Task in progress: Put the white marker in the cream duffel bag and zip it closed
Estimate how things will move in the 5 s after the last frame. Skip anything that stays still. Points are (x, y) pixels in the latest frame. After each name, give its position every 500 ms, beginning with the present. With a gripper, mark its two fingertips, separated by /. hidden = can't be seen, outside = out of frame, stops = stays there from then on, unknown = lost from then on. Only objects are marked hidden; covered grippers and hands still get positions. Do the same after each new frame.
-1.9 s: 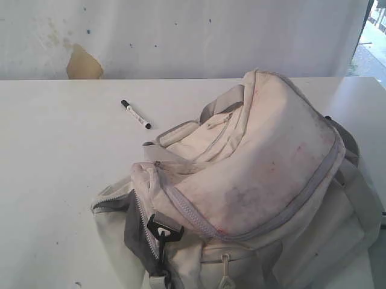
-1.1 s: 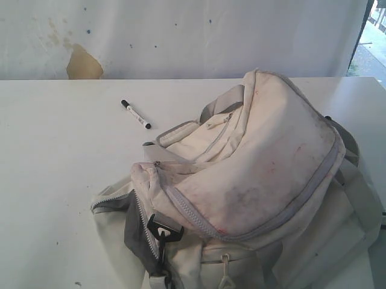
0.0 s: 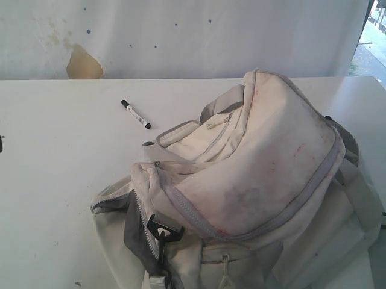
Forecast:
cream duffel bag: (241, 191) (241, 191) (241, 191) (241, 191) (242, 190) (243, 189) (243, 190) (242, 194) (240, 199) stops
robot's left gripper: (0, 145)/(0, 145) (60, 134)/(68, 132) (112, 172)/(138, 151) (144, 178)/(158, 160) (155, 150)/(156, 149) (165, 133)/(165, 133) (164, 138)/(164, 138) (146, 185)/(146, 186) (139, 197)/(139, 198) (133, 204)/(134, 205) (130, 206)/(130, 207)
robot's right gripper: outside outside outside outside outside (289, 127)/(296, 129) (189, 110)/(210, 124) (157, 147)/(177, 162) (147, 178)/(162, 190) (142, 177)/(144, 179) (145, 162)/(148, 163)

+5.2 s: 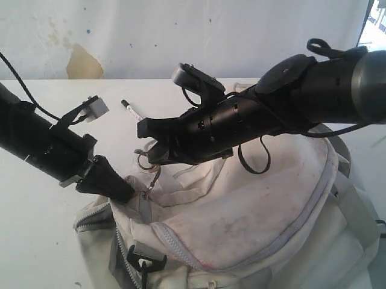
cream duffel bag: (237, 199) (234, 195) (232, 191) stops
robot's left gripper: (131, 200)/(132, 201) (131, 154)/(131, 153) (130, 138)/(130, 137) (130, 128)/(130, 127) (128, 129)/(129, 128) (114, 137)/(114, 136) (114, 142)/(115, 141) (112, 150)/(113, 150) (109, 159)/(110, 158) (107, 163)/(107, 163) (97, 167)/(113, 154)
robot's right gripper: (149, 158)/(152, 158) (154, 157)/(157, 157) (153, 155)/(156, 155) (173, 179)/(176, 178) (218, 234)/(221, 233) (274, 211)/(277, 210) (343, 164)/(347, 163) (362, 145)/(366, 144) (357, 123)/(360, 124) (357, 120)/(362, 120) (336, 105)/(368, 112)

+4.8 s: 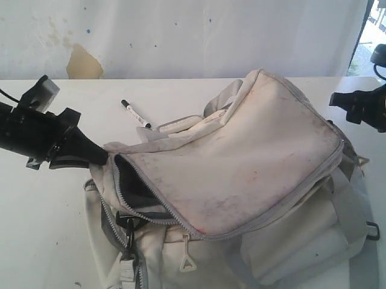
robot's left gripper: (104, 165)/(108, 161) (91, 164)/(114, 148) (91, 168)/(114, 152) (82, 183)/(105, 170) (75, 168)/(99, 157) (72, 168)/(97, 158) (72, 167)/(96, 157) (62, 159)/(89, 149) (66, 115)/(92, 101) (103, 92)/(128, 87) (118, 113)/(146, 109)
robot's right gripper: (346, 116)/(377, 123) (303, 94)/(335, 97) (256, 124)/(277, 120) (206, 199)/(224, 170) (210, 263)/(216, 213) (197, 259)/(206, 216) (216, 222)/(216, 219) (225, 95)/(226, 92) (226, 64)/(227, 62) stops

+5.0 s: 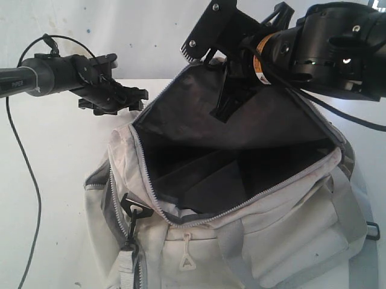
white marker: (136, 114) (125, 117) (120, 121) (107, 115) (88, 101) (73, 101) (79, 145) (133, 133) (155, 134) (161, 145) (166, 159)
robot's left gripper: (118, 113)/(146, 109) (121, 115)/(137, 115) (122, 121)/(127, 121) (114, 99)/(120, 101) (92, 99)/(99, 100) (79, 95)/(86, 97) (89, 137)/(94, 143) (139, 126)/(145, 132) (167, 127)/(174, 128) (167, 140)/(173, 134) (156, 150)/(184, 124)
robot's right gripper: (225, 66)/(227, 63) (225, 66)/(227, 63) (225, 66)/(227, 63) (232, 67)/(234, 65) (242, 75)/(245, 73) (216, 65)/(218, 64) (211, 66)/(213, 64) (211, 66)/(213, 64) (218, 51)/(221, 50) stops

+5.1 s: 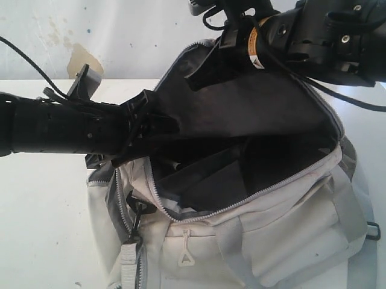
cream duffel bag: (232, 176) (232, 176) (232, 189) (233, 191) (233, 191) (233, 191) (233, 191) (233, 191) (223, 186) (206, 179) (195, 173)
robot's left gripper: (158, 149)/(183, 125) (144, 138)/(157, 129) (99, 129)/(112, 121) (94, 131)/(107, 123) (87, 134)/(112, 118) (87, 134)/(116, 108) (113, 152)/(142, 127) (105, 160)/(144, 132) (130, 164)/(145, 150) (102, 87)/(103, 86) (110, 92)/(114, 87)
robot's right gripper: (217, 51)/(219, 49) (220, 51)/(222, 50) (208, 92)/(210, 91) (206, 168)/(228, 146) (200, 166)/(238, 137) (208, 148)/(250, 129) (252, 117)/(291, 103) (278, 118)/(309, 106) (289, 124)/(296, 121) (289, 129)/(292, 129) (293, 136)/(296, 136)

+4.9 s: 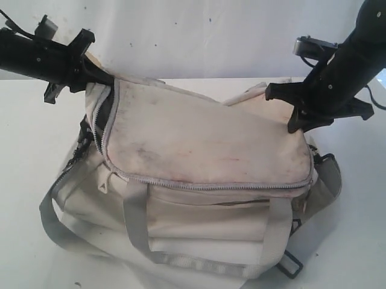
cream duffel bag: (193, 173) (199, 172) stops
robot's left gripper: (112, 85)/(113, 83) (77, 87)/(104, 70) (113, 89)/(136, 78) (186, 142)/(213, 142) (262, 183)/(299, 194) (294, 214)/(331, 229) (313, 194)/(348, 207) (328, 200)/(350, 208) (299, 198)/(320, 206) (320, 216)/(342, 226) (295, 192)/(333, 205)
robot's right gripper: (293, 133)/(296, 134) (298, 129)/(301, 129) (274, 119)/(304, 129) (316, 112)/(347, 122) (317, 112)/(344, 122) (314, 109)/(341, 120) (325, 107)/(352, 118) (330, 104)/(356, 116) stops

